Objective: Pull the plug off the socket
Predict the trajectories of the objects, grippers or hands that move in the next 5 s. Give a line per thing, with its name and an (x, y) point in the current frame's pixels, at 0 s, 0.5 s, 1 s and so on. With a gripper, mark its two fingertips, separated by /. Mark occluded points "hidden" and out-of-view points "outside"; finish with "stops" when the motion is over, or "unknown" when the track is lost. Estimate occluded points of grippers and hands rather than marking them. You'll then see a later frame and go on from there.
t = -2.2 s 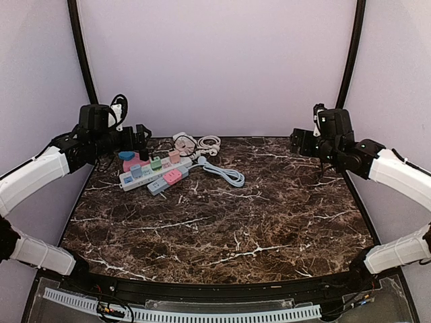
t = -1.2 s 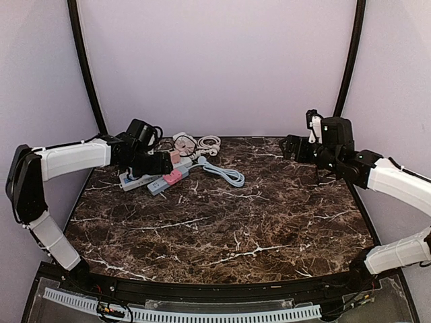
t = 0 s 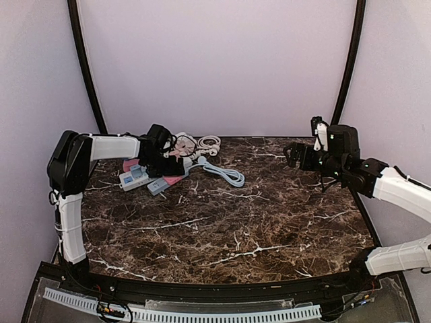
light blue power strip: (168, 180) (168, 180) (169, 181) (179, 188) (202, 206) (218, 219) stops
flat pink plug: (172, 176) (172, 176) (173, 177) (182, 183) (206, 201) (224, 215) stops
robot's left gripper: (164, 176)/(185, 173) (165, 175)/(186, 175) (163, 177)/(185, 182) (172, 179)/(187, 182) (206, 204)/(223, 207) (212, 213)/(237, 217) (205, 201)/(228, 204) (208, 218)/(211, 218) (215, 222)/(215, 222) stops
robot's right gripper: (285, 149)/(309, 152) (283, 151)/(306, 154) (281, 153)/(304, 156) (280, 155)/(303, 158) (277, 165)/(299, 167) (269, 183)/(288, 187) (258, 193)/(274, 197) (236, 208)/(245, 213) (229, 211)/(236, 217) (226, 212)/(231, 216) (227, 212)/(229, 215)

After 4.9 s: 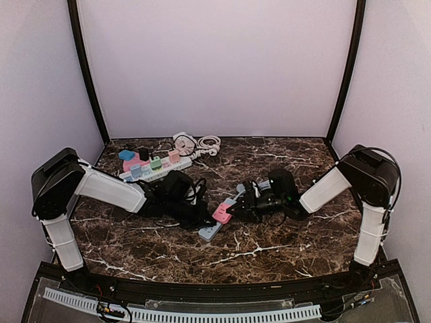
flat pink plug: (223, 213) (223, 213) (222, 209) (221, 202) (247, 175) (278, 160) (312, 166) (313, 169) (315, 171) stops
robot's left gripper: (215, 224)/(215, 224) (213, 225)/(213, 225) (212, 225)/(212, 225) (213, 224)/(213, 224) (216, 213)/(216, 213) (219, 201)/(219, 201) (215, 198)/(215, 198) (210, 200)/(210, 200) (210, 201)/(210, 201) (200, 195)/(203, 194) (147, 170)/(159, 167)
robot's right gripper: (227, 212)/(229, 214) (228, 213)/(229, 215) (228, 212)/(228, 215) (227, 203)/(227, 205) (242, 173)/(243, 175) (284, 155)/(288, 155) (313, 160)/(317, 160) (319, 167)/(323, 166) (310, 171)/(320, 169) (294, 167)/(315, 166) (274, 161)/(297, 163)

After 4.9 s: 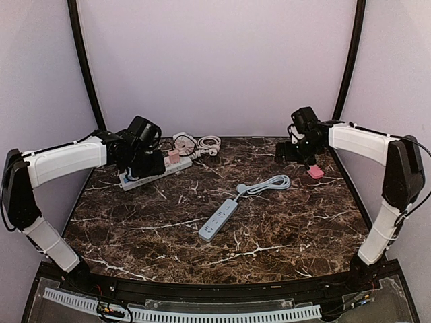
white power strip with coloured sockets: (156, 173) (156, 173) (156, 173) (156, 173) (167, 182) (189, 199) stops
blue cube plug: hidden hidden (136, 171) (136, 171) (146, 180) (164, 195) (166, 197) stops
green plug with black cable: hidden hidden (156, 164) (156, 164) (167, 173) (189, 191) stops
salmon cube plug: (174, 157) (174, 157) (174, 157) (174, 157) (188, 167) (213, 188) stops
robot's left gripper: (154, 171)/(164, 169) (127, 164)/(141, 159) (128, 168)/(142, 163) (131, 170)/(140, 167) (139, 176)/(149, 174) (161, 193)/(172, 192) stops
robot's right gripper: (275, 160)/(299, 161) (263, 167)/(286, 168) (263, 168)/(286, 169) (262, 170)/(285, 171) (246, 178)/(269, 177) (215, 188)/(238, 186) (209, 189)/(226, 188) (215, 183)/(226, 184) (210, 186)/(219, 187) (209, 183)/(216, 183) (207, 189)/(217, 189)

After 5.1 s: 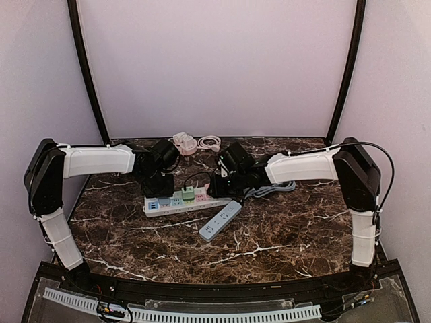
blue cube plug: (164, 199) (165, 199) (166, 199) (166, 199) (166, 198) (167, 193) (152, 185) (131, 191) (119, 203) (117, 207) (117, 207)
robot's left gripper: (159, 195)/(171, 195) (161, 195)/(172, 195) (162, 195)/(173, 194) (162, 195)/(173, 195) (162, 195)/(173, 194) (162, 193)/(173, 192) (151, 180)/(162, 177) (115, 193)/(124, 186) (113, 207)/(119, 199) (109, 210)/(120, 197) (135, 186)/(143, 179)
robot's right gripper: (208, 193)/(218, 193) (211, 198)/(223, 199) (207, 183)/(223, 183) (208, 194)/(226, 191) (204, 195)/(222, 191) (203, 196)/(221, 191) (203, 196)/(222, 191) (199, 188)/(225, 181) (200, 184)/(226, 176) (200, 184)/(226, 177) (209, 191)/(230, 186)

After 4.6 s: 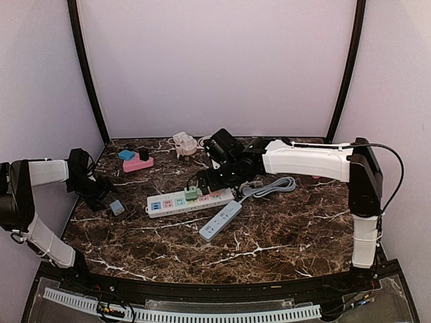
salmon cube plug: (214, 190) hidden hidden hidden hidden hidden hidden hidden hidden (300, 225) (296, 231)
robot's left gripper: (107, 206)/(120, 192) (149, 184)/(154, 179) (174, 196)/(174, 195) (177, 202)/(177, 201) (176, 201)/(176, 201) (177, 201)/(177, 201) (178, 201)/(178, 201) (179, 201)/(179, 201) (179, 200)/(180, 200) (181, 199)/(182, 198) (179, 197)/(180, 196)
robot's right gripper: (201, 186)/(226, 179) (210, 190)/(231, 185) (206, 191)/(225, 186) (207, 193)/(221, 189) (209, 191)/(219, 188) (209, 191)/(220, 188) (210, 192)/(221, 189) (209, 183)/(220, 180) (219, 184)/(231, 181) (284, 210)/(296, 209) (294, 232)/(305, 233)

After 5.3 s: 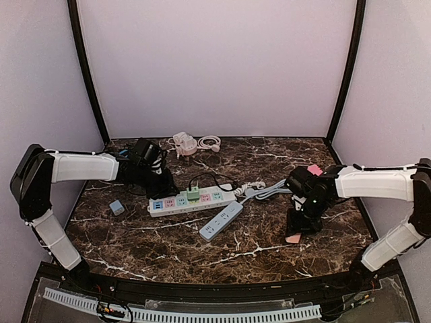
robot's left gripper: (177, 193)/(179, 192) (175, 194)/(178, 192) (176, 196)/(182, 194) (180, 193)/(198, 190) (182, 193)/(202, 192) (187, 195)/(198, 195) (187, 194)/(199, 195) (188, 195)/(200, 195) (187, 195)/(198, 195) (186, 196)/(198, 196) (186, 183)/(198, 182)
robot's right gripper: (287, 234)/(299, 235) (281, 233)/(296, 233) (264, 200)/(274, 202) (228, 186)/(228, 186) (215, 192)/(215, 192) (210, 197)/(210, 197) (209, 195)/(209, 195) stops

